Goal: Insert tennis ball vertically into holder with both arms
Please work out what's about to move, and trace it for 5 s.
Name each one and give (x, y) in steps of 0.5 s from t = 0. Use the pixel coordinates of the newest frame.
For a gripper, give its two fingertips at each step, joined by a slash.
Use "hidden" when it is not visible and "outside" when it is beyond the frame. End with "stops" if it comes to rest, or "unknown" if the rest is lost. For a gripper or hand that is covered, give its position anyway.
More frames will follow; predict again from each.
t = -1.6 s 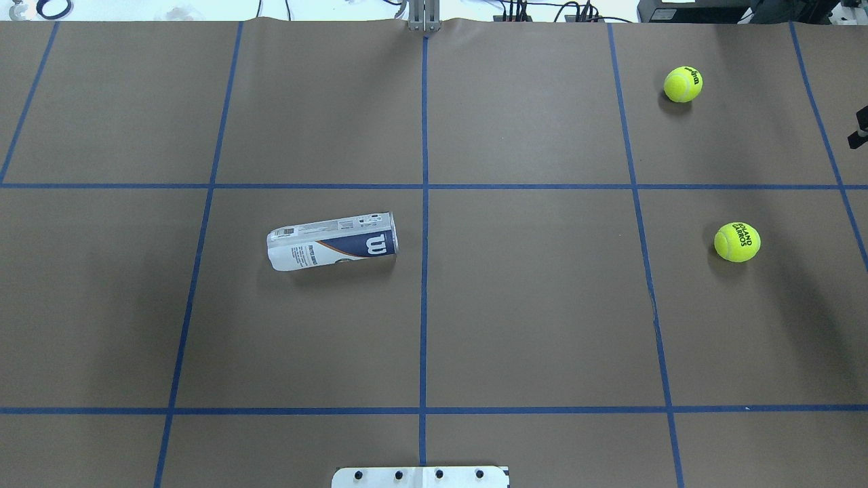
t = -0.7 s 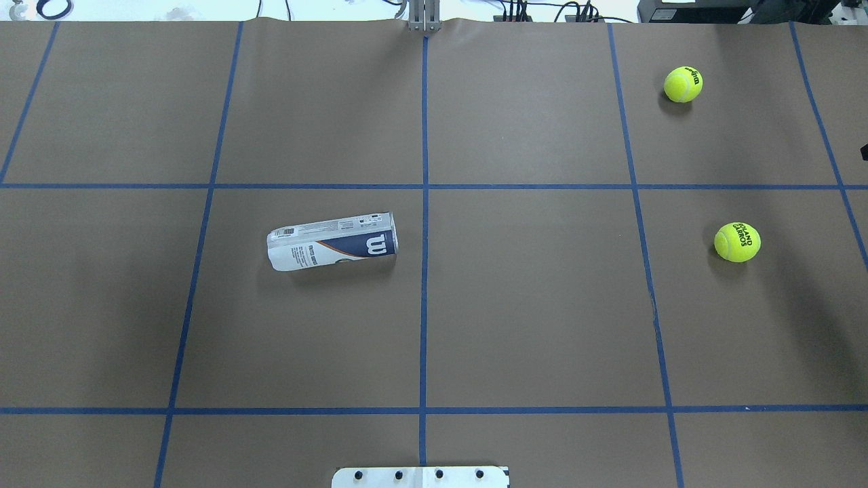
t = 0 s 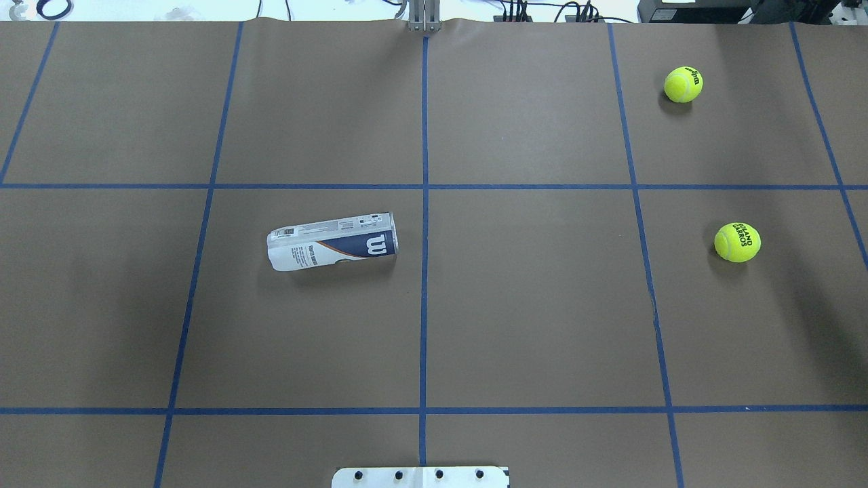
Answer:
robot's left gripper: outside outside outside outside/(43, 158) (196, 187)/(245, 201) (322, 186)/(363, 222) (376, 174)/(407, 217) (382, 184)/(399, 231) (385, 198)/(396, 245) stops

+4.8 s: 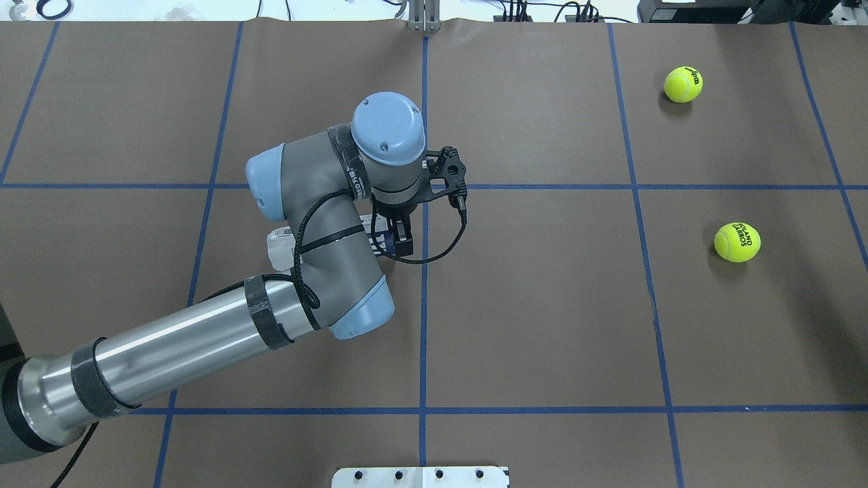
Wilson tennis ball can: (332, 241) (332, 241) (332, 241) (332, 242) (332, 243) (334, 241) (336, 235) (342, 227) (373, 202) (404, 176) (433, 157)
robot's left gripper: (391, 199)/(400, 245) (390, 201)/(396, 247) (386, 207)/(392, 253) (385, 210)/(391, 256) (385, 213)/(391, 258) (385, 217)/(391, 258) (385, 218)/(390, 257) (396, 194)/(402, 234) (423, 117)/(437, 161) (435, 95)/(459, 136) (435, 105)/(462, 143)
robot's right gripper: outside outside outside outside outside outside outside outside outside (867, 165)/outside (851, 158)/outside

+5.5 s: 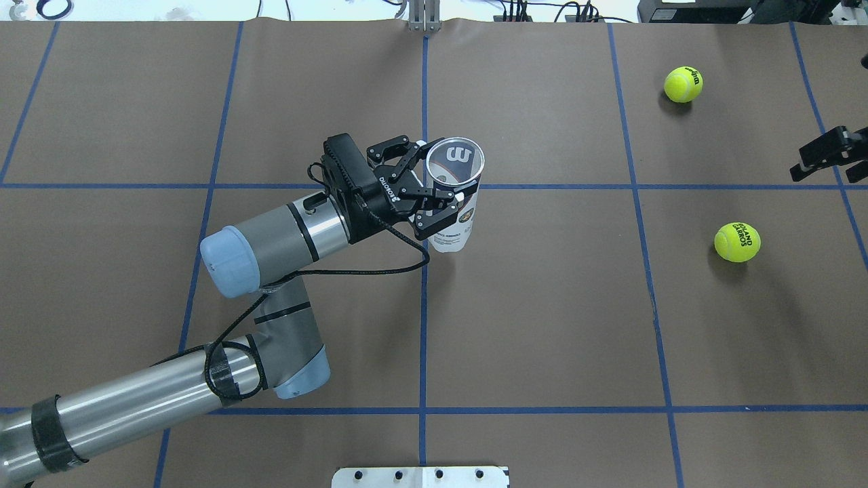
Wilson tennis ball can: (453, 195) (454, 199) (454, 201) (450, 202) (442, 204) (434, 207) (432, 210) (432, 214) (434, 222) stops
yellow Roland Garros tennis ball: (736, 241) (736, 241) (736, 241) (723, 232) (697, 215) (670, 198) (596, 172) (526, 152) (487, 140) (462, 152) (455, 164)
robot's left gripper: (447, 145)/(475, 182) (448, 152)/(475, 189) (448, 152)/(475, 189) (447, 152)/(475, 189) (438, 156)/(465, 194) (425, 160)/(452, 197) (422, 165)/(448, 201) (423, 169)/(450, 204) (426, 177)/(452, 213) (427, 182)/(453, 218) (428, 182)/(455, 220)
robot's right gripper: (795, 177)/(846, 178) (734, 210)/(784, 209) (720, 234)/(767, 231) (711, 243)/(756, 240) (709, 242)/(741, 240) (659, 207)/(693, 209) (573, 164)/(611, 175) (501, 146)/(542, 162) (459, 128)/(502, 147) (437, 147)/(480, 165) (431, 157)/(473, 175)

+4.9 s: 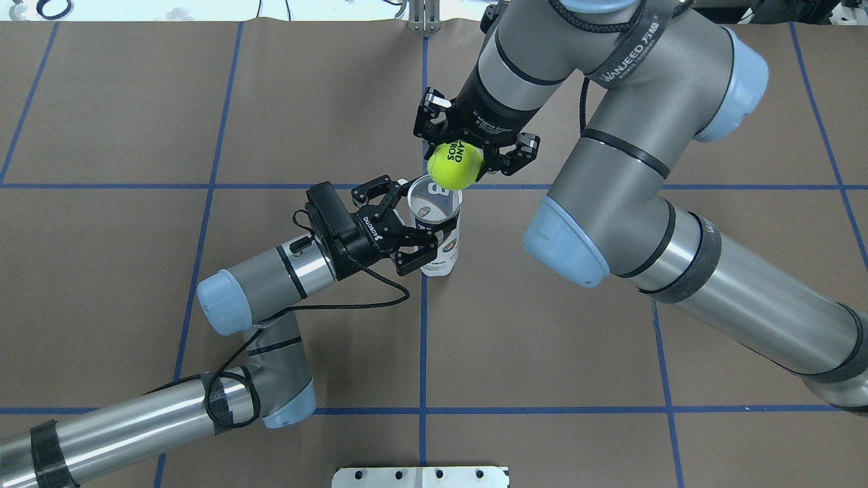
yellow Roland Garros tennis ball: (456, 163) (448, 173) (443, 182) (438, 203) (435, 228) (434, 241) (435, 249) stops
robot's right gripper: (431, 156)/(474, 174) (425, 166)/(467, 183) (420, 177)/(462, 193) (418, 180)/(461, 195) (409, 174)/(469, 196) (455, 155)/(512, 176) (559, 97)/(612, 114) (623, 64)/(669, 83) (667, 60)/(714, 71) (667, 60)/(712, 70) (659, 71)/(703, 82)

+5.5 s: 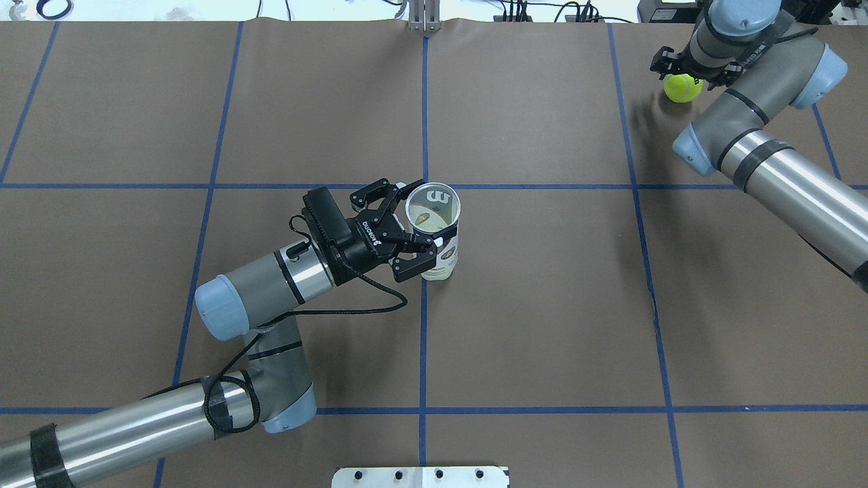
yellow Wilson tennis ball: (682, 84) (674, 75) (665, 66) (641, 69) (568, 106) (511, 143) (463, 179) (444, 195) (440, 202) (436, 208) (436, 211)
robot's right gripper: (663, 77)/(707, 87) (663, 80)/(705, 89) (661, 75)/(693, 82) (631, 55)/(666, 68) (557, 93)/(596, 116) (472, 136)/(512, 164) (432, 173)/(474, 199) (419, 181)/(460, 205) (414, 179)/(455, 203) (408, 171)/(465, 204) (413, 156)/(470, 191)

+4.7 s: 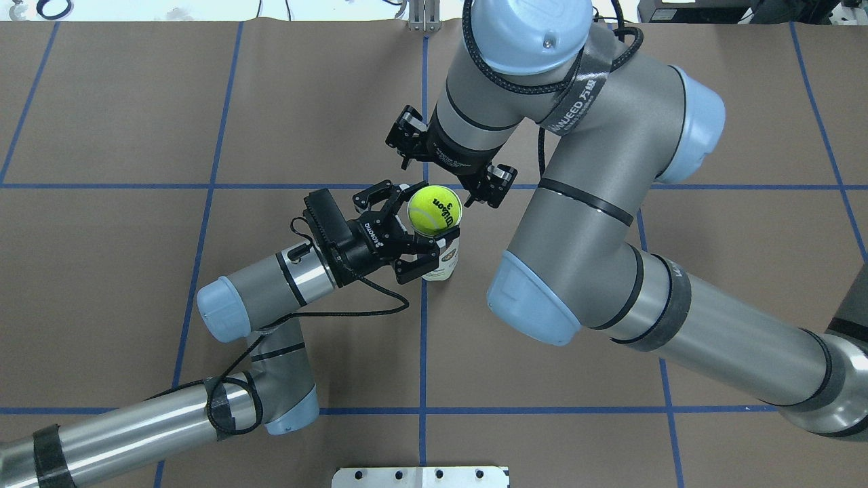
yellow Wilson tennis ball: (434, 210) (437, 211) (437, 211) (437, 211) (436, 213) (435, 224) (434, 234) stops
robot's left gripper: (431, 187)/(458, 227) (429, 184)/(460, 230) (430, 183)/(461, 229) (428, 179)/(459, 225) (404, 186)/(433, 233) (396, 189)/(424, 236) (396, 188)/(424, 236) (349, 181)/(377, 228) (261, 122)/(296, 156) (192, 66)/(234, 91) (93, 62)/(141, 78)
robot's right gripper: (410, 166)/(466, 200) (415, 151)/(472, 187) (419, 147)/(476, 182) (414, 148)/(471, 183) (400, 155)/(456, 191) (386, 168)/(440, 202) (386, 165)/(441, 200) (440, 139)/(494, 176) (559, 135)/(613, 160) (658, 118)/(714, 131) (728, 114)/(785, 119)

